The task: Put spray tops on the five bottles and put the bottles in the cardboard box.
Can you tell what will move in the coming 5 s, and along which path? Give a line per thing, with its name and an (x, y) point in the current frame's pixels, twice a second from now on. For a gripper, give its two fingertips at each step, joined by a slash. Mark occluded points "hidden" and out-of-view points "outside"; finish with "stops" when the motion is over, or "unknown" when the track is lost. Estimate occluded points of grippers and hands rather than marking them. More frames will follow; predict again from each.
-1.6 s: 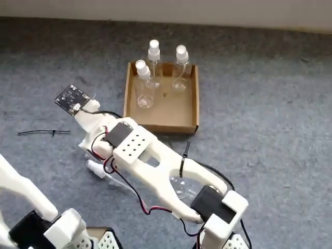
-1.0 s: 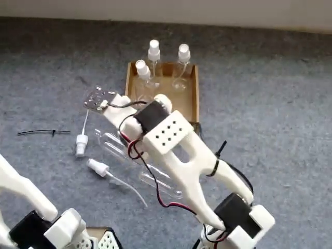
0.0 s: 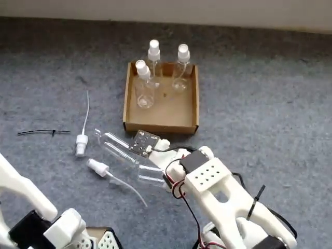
clear plastic bottle: (162, 178) (162, 178) (162, 178) (179, 171) (207, 159) (235, 144) (258, 134) (264, 137) (262, 137) (262, 138) (259, 137)
left gripper: outside outside outside outside (21, 136)/(28, 136) (63, 139)/(70, 140) (106, 142)/(113, 145) (107, 146)/(114, 148) (94, 150)/(101, 152) (91, 151)/(99, 153) (91, 151)/(99, 153)
right gripper: (171, 188)/(179, 173) (169, 188)/(177, 174) (167, 189)/(174, 175) (185, 186)/(193, 174) (216, 178)/(225, 170) (240, 167)/(250, 163) (257, 158)/(269, 157) (256, 157)/(271, 158) (268, 148)/(286, 148) (272, 157)/(289, 156) (253, 157)/(270, 155)

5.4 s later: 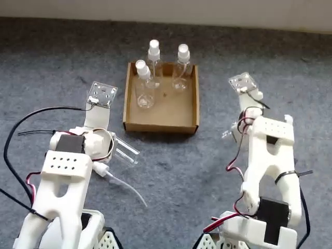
clear plastic bottle: (250, 129) (256, 136) (260, 142) (260, 142) hidden hidden (277, 160) (278, 163) (279, 165) (277, 166) (274, 165)
right gripper: (240, 140)/(257, 134) (260, 145)/(265, 133) (273, 156)/(270, 133) (252, 162)/(249, 138) (247, 169)/(250, 147) (242, 167)/(257, 152) (249, 162)/(267, 149) (274, 153)/(282, 134) (281, 161)/(284, 139) (273, 173)/(277, 151) (265, 175)/(271, 155)

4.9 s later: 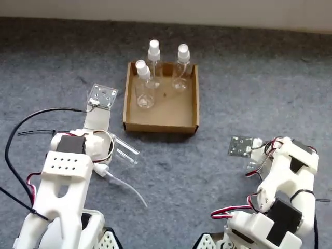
white spray top with tube: (111, 177) (111, 177) (111, 177) (111, 177) (111, 177) (111, 177) (111, 177) (111, 179) (112, 179) (112, 176) (114, 168)
left gripper: (92, 154)/(99, 155) (92, 154)/(99, 155) (92, 154)/(99, 155) (81, 152)/(88, 153) (63, 150)/(73, 150) (57, 137)/(73, 136) (75, 148)/(96, 151) (81, 157)/(99, 161) (85, 165)/(101, 173) (83, 165)/(101, 176) (78, 154)/(96, 161)
right gripper: (267, 178)/(271, 156) (256, 165)/(269, 151) (246, 152)/(267, 146) (244, 144)/(266, 143) (244, 143)/(265, 143) stops

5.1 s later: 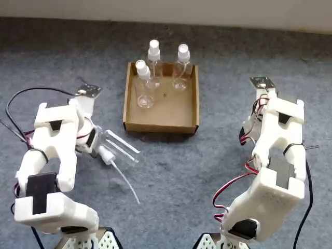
clear plastic bottle: hidden hidden hidden hidden hidden (193, 101) (192, 107) (190, 118) (188, 129) (188, 133) (191, 133)
white spray top with tube: (114, 166) (112, 167) (106, 171) (102, 168) (92, 147) (95, 98) (116, 80) (147, 81) (178, 82) (192, 87) (194, 94)
left gripper: (77, 151)/(95, 158) (83, 154)/(101, 157) (100, 162)/(113, 165) (98, 160)/(109, 162) (87, 141)/(99, 142) (88, 94)/(106, 97) (107, 74)/(128, 80) (139, 72)/(161, 82) (170, 69)/(193, 83) (184, 75)/(206, 89) (186, 85)/(206, 97)
right gripper: (243, 145)/(263, 145) (243, 145)/(263, 145) (243, 145)/(263, 145) (244, 142)/(264, 142) (242, 125)/(263, 125) (198, 106)/(220, 102) (179, 104)/(201, 98) (176, 114)/(198, 105) (172, 124)/(194, 113) (172, 127)/(194, 116) (175, 126)/(198, 115)

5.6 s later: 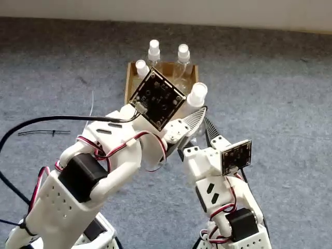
clear plastic bottle: (194, 133) (195, 134) (194, 132) (195, 131) (194, 123) (192, 104) (190, 85) (189, 81) (188, 88) (186, 92) (185, 95)
white spray top with tube: (196, 102) (195, 113) (195, 120) (194, 123) (191, 115) (190, 93) (189, 71) (190, 65) (189, 71) (187, 75) (186, 80)
left gripper: (188, 98)/(206, 107) (184, 93)/(209, 112) (181, 87)/(210, 108) (178, 81)/(209, 100) (155, 88)/(184, 105) (117, 112)/(143, 122) (79, 136)/(102, 139) (63, 145)/(85, 146) (63, 145)/(85, 146) (64, 147)/(86, 147) (65, 148)/(87, 149)
right gripper: (179, 125)/(202, 114) (180, 125)/(204, 114) (179, 124)/(202, 113) (179, 122)/(201, 112) (179, 113)/(200, 104) (178, 92)/(199, 86) (176, 72)/(199, 67) (175, 66)/(199, 66) (174, 73)/(198, 73) (173, 78)/(196, 77) (173, 83)/(195, 82)

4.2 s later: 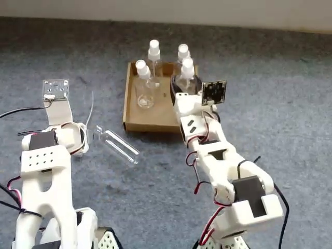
clear plastic bottle: (186, 91) (185, 92) (185, 98) (183, 95) (185, 95) (186, 94) (187, 97) (184, 97) stops
white spray top with tube: (187, 74) (186, 76) (186, 82) (184, 80) (186, 79) (189, 78) (189, 81) (185, 81) hidden (186, 81) (186, 81)
right gripper: (173, 77)/(196, 76) (173, 78)/(196, 77) (173, 86)/(194, 85) (172, 82)/(193, 81) (173, 82)/(196, 80) (175, 81)/(199, 79) (176, 78)/(204, 76) (176, 64)/(206, 63) (175, 47)/(209, 46) (161, 56)/(200, 50) (129, 116)/(154, 103)

